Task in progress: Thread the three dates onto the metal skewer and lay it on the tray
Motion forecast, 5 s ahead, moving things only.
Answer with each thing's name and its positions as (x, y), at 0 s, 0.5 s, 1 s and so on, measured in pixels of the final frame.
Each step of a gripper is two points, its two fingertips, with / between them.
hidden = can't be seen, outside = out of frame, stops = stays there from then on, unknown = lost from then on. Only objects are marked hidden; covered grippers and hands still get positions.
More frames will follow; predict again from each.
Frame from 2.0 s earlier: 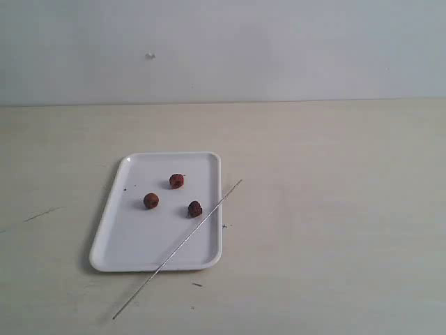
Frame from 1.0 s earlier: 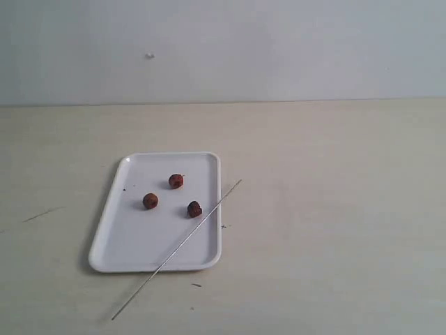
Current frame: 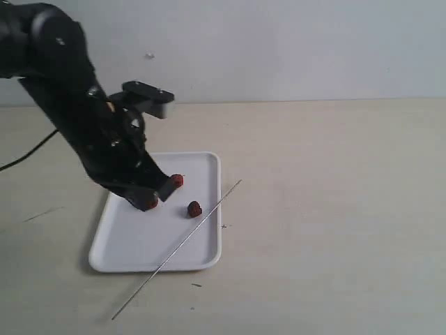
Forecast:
thin metal skewer: (177, 249) (177, 249) (177, 249) (177, 249) (177, 249) (177, 248) (176, 244) (161, 238) (91, 230) (25, 273) (15, 284)
robot's left gripper: (150, 204)/(154, 206) (168, 213)/(186, 224) (174, 225)/(193, 236) (173, 238)/(192, 248) (176, 236)/(194, 247) (174, 239)/(192, 250) (172, 250)/(191, 260) (176, 228)/(178, 229) (85, 248)/(87, 250) (5, 300)/(7, 302) (2, 307)/(4, 309)

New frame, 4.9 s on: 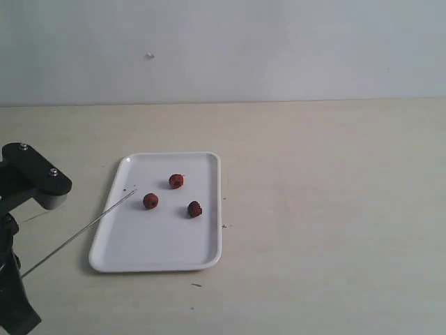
thin metal skewer: (17, 281) (8, 300) (7, 300) (6, 301) (2, 305) stops
robot's left gripper: (3, 304)/(5, 306) outside outside outside outside outside stops
robot's right gripper: outside outside outside (341, 121)/(341, 121) (219, 148)/(220, 148) (188, 166)/(208, 158) (160, 169)/(183, 161) (162, 165)/(185, 159) (167, 183)/(190, 178) (162, 181)/(185, 177) (162, 180)/(186, 177)

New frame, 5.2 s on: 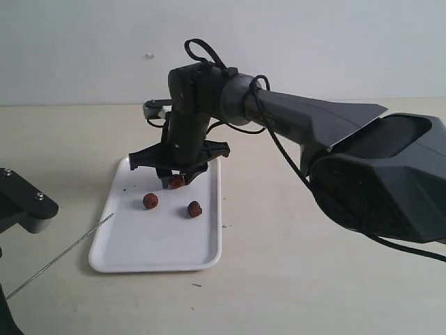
thin metal skewer: (0, 307) (0, 307) (0, 307) (0, 298) (27, 274) (61, 247) (103, 232) (87, 220) (98, 195) (85, 185) (88, 180)
red date: (176, 181) (176, 181) (177, 181) (180, 164) (158, 145) (130, 128) (117, 103) (111, 82) (101, 65) (100, 63) (89, 57)
robot's left gripper: outside outside outside outside outside (48, 278)/(50, 279) (110, 247)/(112, 247) (93, 232)/(95, 232) (106, 209)/(108, 209) (95, 198)/(96, 198) (97, 198)/(99, 198)
robot's right gripper: (163, 184)/(187, 181) (165, 185)/(186, 182) (169, 184)/(182, 182) (175, 166)/(186, 160) (146, 147)/(156, 140) (118, 129)/(131, 126) (110, 104)/(123, 102) (101, 79)/(115, 79) (94, 63)/(108, 65) (93, 62)/(106, 64) (75, 50)/(90, 54)

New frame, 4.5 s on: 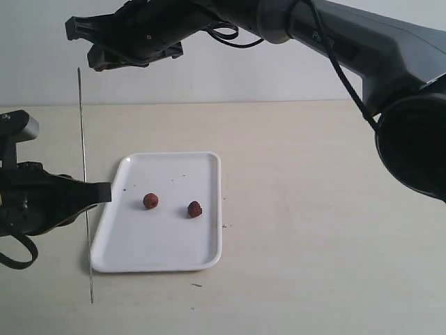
thin metal skewer: (85, 185) (88, 180) (90, 177) (91, 175) (91, 175) (91, 175) (91, 175) (91, 175) (91, 175) (91, 175) (92, 172)
red date: (100, 63) (89, 57) (83, 53) hidden hidden hidden hidden hidden (81, 60) stops
robot's left gripper: (95, 198)/(96, 198) (97, 198)/(99, 198) (100, 190)/(102, 190) (101, 189)/(103, 189) (101, 190)/(102, 190) (101, 190)/(102, 190) (101, 190)/(102, 190) (101, 190)/(102, 190) (101, 190)/(102, 190) (101, 190)/(102, 190) (102, 186)/(104, 185)
robot's right gripper: (93, 62)/(106, 64) (75, 50)/(90, 54) (74, 50)/(88, 54) (73, 50)/(87, 55) (66, 48)/(80, 53) (72, 55)/(87, 58) (70, 46)/(85, 49) (69, 46)/(84, 49) (71, 56)/(86, 59) (70, 53)/(84, 57) (67, 55)/(82, 58)

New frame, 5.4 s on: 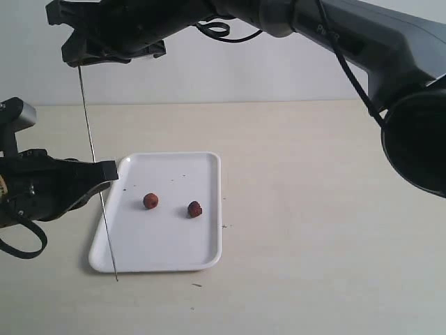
thin metal skewer: (95, 165) (100, 155) (88, 135) (90, 114) (91, 98) (88, 106) (73, 135) (37, 202) stops
red date: (78, 59) hidden hidden hidden hidden (83, 68) (83, 82) (59, 156) stops
robot's left gripper: (106, 178)/(107, 177) (110, 166)/(111, 166) (96, 146)/(97, 145) (94, 116)/(96, 115) (105, 110)/(106, 109) (100, 127)/(101, 127) (75, 155)/(77, 155) (30, 227)/(32, 227) stops
robot's right gripper: (68, 55)/(81, 59) (68, 51)/(79, 53) (69, 51)/(78, 54) (66, 59)/(75, 61) (60, 64)/(84, 69) (53, 52)/(90, 59) (103, 57)/(143, 56) (161, 139)/(197, 128) (145, 192)/(177, 177) (136, 193)/(166, 175) (140, 211)/(169, 193)

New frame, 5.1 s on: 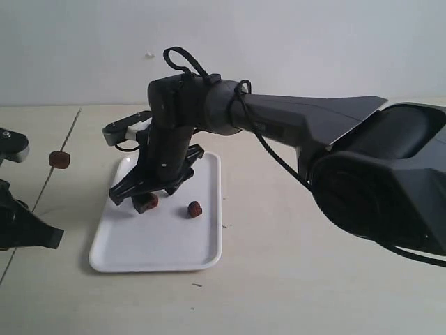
thin metal skewer: (36, 205) (36, 205) (36, 205) (36, 206) (38, 215) (43, 230) (59, 220) (69, 209) (62, 196) (64, 189) (64, 187)
red date: (59, 160) (59, 160) (59, 160) (59, 160) (59, 166) (60, 178) (73, 162) (80, 148) (69, 137) (68, 132) (68, 131)
robot's left gripper: (28, 229)/(30, 229) (28, 229)/(30, 229) (28, 229)/(30, 229) (28, 229)/(30, 229) (33, 241)/(35, 241) (42, 249)/(44, 249) (71, 233)/(73, 233) (73, 222)/(75, 222) (67, 208)/(69, 208) (70, 202)/(71, 202) (70, 201)/(71, 201)
robot's right gripper: (139, 209)/(168, 192) (134, 208)/(163, 193) (140, 210)/(159, 200) (144, 208)/(156, 203) (134, 157)/(147, 155) (117, 109)/(131, 112) (89, 89)/(103, 92) (76, 65)/(91, 66) (62, 58)/(78, 60) (63, 59)/(78, 60) (62, 63)/(77, 63)

